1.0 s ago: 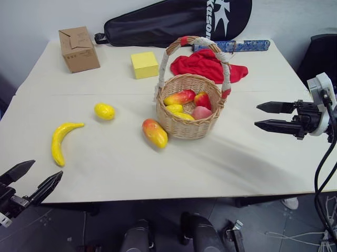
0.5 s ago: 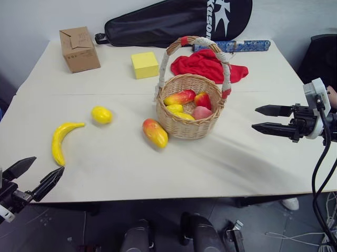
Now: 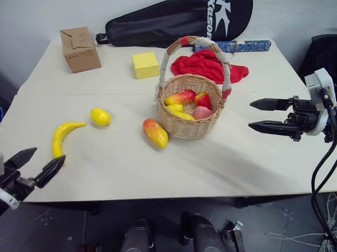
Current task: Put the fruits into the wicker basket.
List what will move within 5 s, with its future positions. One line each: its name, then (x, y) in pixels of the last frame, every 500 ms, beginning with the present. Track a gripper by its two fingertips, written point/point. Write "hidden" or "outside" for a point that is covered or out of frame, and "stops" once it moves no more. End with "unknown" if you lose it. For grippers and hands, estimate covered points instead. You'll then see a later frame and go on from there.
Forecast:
yellow banana: (62, 141) (62, 141) (62, 139) (81, 150) (175, 99) (186, 91) (185, 99) stops
yellow lemon: (101, 117) (104, 114) (106, 113) (106, 113) (106, 113) hidden (106, 113) (106, 113) (107, 112) (116, 111) (189, 100)
left gripper: (37, 148)/(65, 155) (49, 142)/(58, 141) (58, 142)/(65, 140) (80, 149)/(86, 151) (171, 94)/(177, 103) (178, 79)/(189, 89) (111, 81)/(122, 85) (101, 102)/(110, 103) (110, 107)/(119, 109) (122, 107)/(130, 111) (192, 93)/(198, 109)
right gripper: (250, 104)/(248, 125) (223, 99)/(229, 132) (214, 99)/(220, 135) (223, 93)/(222, 129) (234, 94)/(229, 128) (241, 96)/(230, 128) (234, 96)/(223, 128) (229, 96)/(218, 127) (224, 93)/(214, 124) (225, 96)/(214, 127) (255, 86)/(237, 108)

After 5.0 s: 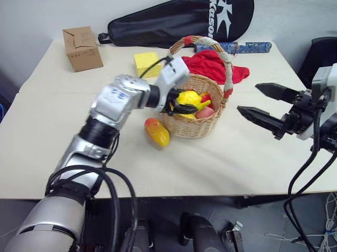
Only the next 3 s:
yellow lemon: (189, 100) (194, 107) (195, 106) stops
red and yellow mango: (156, 133) (156, 133) (157, 132) (163, 127) (171, 115) (179, 103) (180, 99)
left gripper: (192, 93)/(198, 109) (176, 97)/(181, 119) (158, 114)/(154, 137) (170, 114)/(165, 136) (180, 97)/(177, 121) (189, 80)/(189, 107) (187, 66)/(189, 95)
right gripper: (255, 86)/(237, 108) (254, 96)/(235, 115) (249, 99)/(232, 118) (247, 98)/(230, 118) (243, 98)/(227, 121) (240, 98)/(225, 123) (238, 100)/(224, 126)

